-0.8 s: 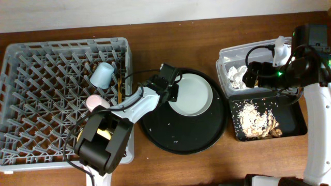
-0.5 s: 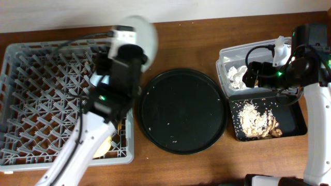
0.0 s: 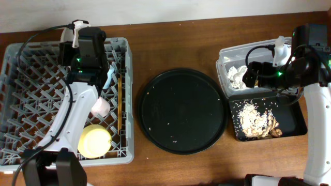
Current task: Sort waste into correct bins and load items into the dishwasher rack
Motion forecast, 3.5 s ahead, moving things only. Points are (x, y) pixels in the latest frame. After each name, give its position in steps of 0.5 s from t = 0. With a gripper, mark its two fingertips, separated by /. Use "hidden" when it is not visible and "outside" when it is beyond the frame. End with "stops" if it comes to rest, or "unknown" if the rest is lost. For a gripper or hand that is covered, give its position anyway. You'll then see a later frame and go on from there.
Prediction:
pale grey plate: (70, 45) (101, 51) (115, 57) stops
robot's left gripper: (61, 45)/(61, 45) (91, 48)/(91, 48) (79, 39)/(109, 37) (73, 48)/(98, 43) (74, 48)/(99, 43) (75, 51)/(100, 46) (70, 90)/(99, 83) (74, 116)/(103, 114)
robot's right gripper: (244, 79)/(271, 84) (244, 79)/(271, 84) (244, 79)/(271, 84) (241, 82)/(270, 84) (236, 108)/(270, 96) (225, 112)/(252, 107) stops

